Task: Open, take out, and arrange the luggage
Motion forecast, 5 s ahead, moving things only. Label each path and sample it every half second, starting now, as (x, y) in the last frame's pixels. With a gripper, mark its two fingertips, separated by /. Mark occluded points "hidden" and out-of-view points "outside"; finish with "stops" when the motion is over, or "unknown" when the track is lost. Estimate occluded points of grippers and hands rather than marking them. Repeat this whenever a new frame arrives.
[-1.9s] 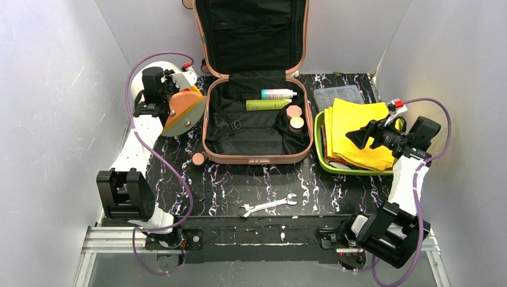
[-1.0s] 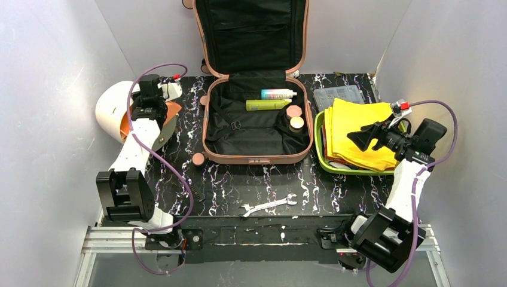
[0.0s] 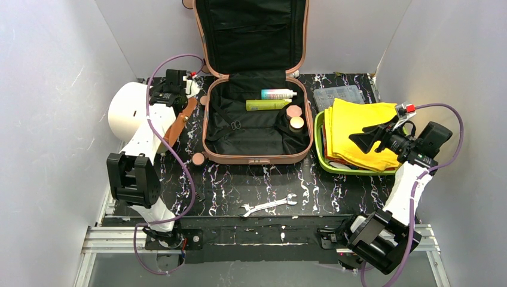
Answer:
robot's left gripper: (150, 94)/(159, 106) (150, 77)/(168, 97) (123, 71)/(151, 83) (91, 81)/(120, 77) (102, 70)/(127, 65) (118, 84)/(139, 78) (118, 83)/(139, 77) (119, 84)/(140, 79) (121, 87)/(142, 81) (118, 80)/(141, 74) (133, 123)/(162, 128)
robot's right gripper: (350, 134)/(363, 128) (331, 138)/(344, 130) (307, 135)/(318, 124) (249, 136)/(256, 122) (220, 138)/(227, 132) (202, 133)/(208, 127) (195, 131)/(200, 125) (187, 130)/(191, 121) (208, 140)/(213, 126) (250, 120)/(259, 102) (256, 123)/(258, 104)

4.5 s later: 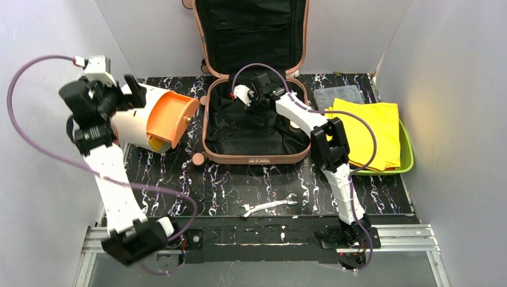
yellow-green bottle: hidden hidden hidden hidden (265, 106) (263, 107) (263, 107) (261, 108) (254, 103) (225, 86) (215, 101)
robot's left gripper: (118, 88)/(145, 87) (140, 137)/(167, 141) (145, 145)/(172, 147) (142, 143)/(169, 144) (142, 143)/(168, 143) (143, 144)/(168, 144) (141, 144)/(167, 143) (139, 146)/(165, 144) (115, 122)/(142, 118) (152, 108)/(171, 116) (203, 111)/(212, 125)
robot's right gripper: (255, 122)/(261, 105) (255, 118)/(257, 99) (255, 117)/(257, 99) (256, 116)/(258, 103) (259, 104)/(261, 100) (259, 109)/(265, 95) (255, 117)/(261, 103) (250, 111)/(253, 104) (240, 82)/(244, 75) (224, 59)/(226, 57) (225, 75)/(225, 77)

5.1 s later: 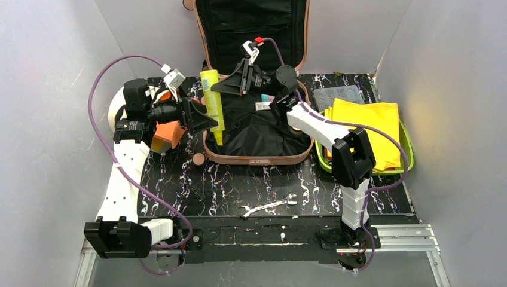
yellow-green bottle: (213, 105) (210, 110) (207, 109) (201, 105) (182, 102) (174, 108) (171, 112) (170, 115) (171, 119) stops
robot's left gripper: (209, 110)/(218, 122) (217, 118)/(221, 123) (218, 117)/(221, 119) (208, 111)/(211, 111) (185, 108)/(189, 105) (181, 116)/(184, 111) (179, 119)/(182, 114) (178, 124)/(181, 118) (177, 125)/(180, 120) stops
robot's right gripper: (212, 86)/(211, 88) (206, 94)/(206, 95) (205, 95)/(205, 95) (211, 106)/(215, 100) (207, 124)/(209, 118) (193, 132)/(196, 124) (191, 142)/(196, 132) (188, 141)/(191, 134) (185, 144)/(189, 137) (186, 140)/(187, 138) (184, 140)/(185, 139)

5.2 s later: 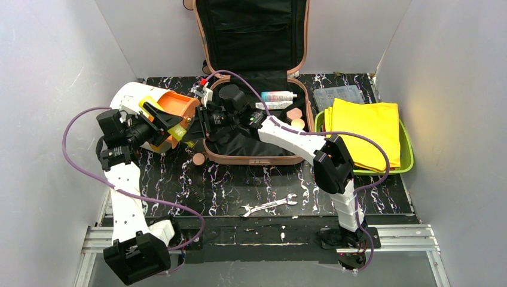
yellow-green bottle: (166, 121) (168, 116) (172, 114) (175, 111) (179, 109) (175, 119) (171, 127) (170, 129) (170, 129) (172, 126) (175, 120)
robot's left gripper: (174, 129)/(181, 117) (159, 122)/(175, 111) (155, 117)/(175, 113) (156, 103)/(176, 129) (171, 109)/(177, 135) (185, 126)/(186, 150) (185, 127)/(186, 148) (185, 128)/(185, 142) (186, 131)/(185, 141) (186, 133)/(186, 140) (188, 118)/(190, 127)
robot's right gripper: (183, 140)/(184, 139) (183, 136)/(185, 136) (188, 129)/(190, 130) (192, 129)/(193, 130) (193, 128)/(195, 129) (191, 129)/(193, 130) (186, 143)/(187, 144) (188, 145)/(189, 145) (186, 149)/(188, 149) (185, 147)/(190, 149) (239, 105)/(240, 100)

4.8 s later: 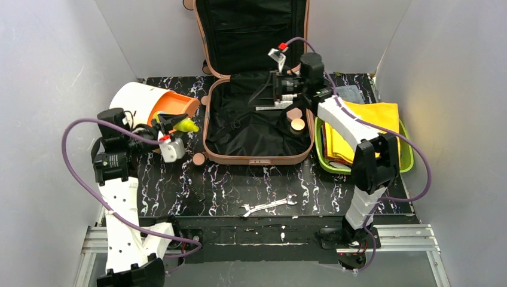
yellow-green bottle: (174, 123) (175, 114) (170, 106) (166, 104) (164, 106) (164, 108) (163, 112) (163, 115) stops
robot's left gripper: (189, 116)/(191, 125) (191, 105)/(195, 114) (183, 93)/(187, 102) (176, 94)/(180, 102) (176, 97)/(180, 105) (173, 97)/(176, 105) (165, 97)/(173, 116) (164, 99)/(175, 120) (159, 101)/(172, 124) (156, 112)/(171, 137) (147, 112)/(163, 134)
robot's right gripper: (247, 104)/(249, 99) (282, 121)/(284, 117) (286, 125)/(288, 117) stops

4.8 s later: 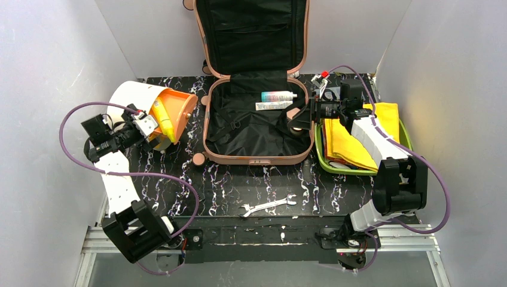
robot's left gripper: (146, 111)/(162, 133) (148, 109)/(164, 131) (152, 112)/(166, 134) (148, 108)/(165, 129) (146, 105)/(164, 125) (150, 109)/(167, 130) (149, 107)/(166, 127) (149, 103)/(167, 122) (143, 94)/(164, 112) (162, 89)/(182, 110) (174, 93)/(193, 112)
robot's right gripper: (287, 123)/(292, 117) (287, 123)/(292, 117) (288, 123)/(292, 117) (288, 123)/(292, 116) (288, 123)/(293, 116) (288, 123)/(293, 116) (288, 123)/(293, 116) (288, 122)/(293, 116) (287, 124)/(291, 118) (272, 130)/(277, 123) (273, 132)/(280, 124)

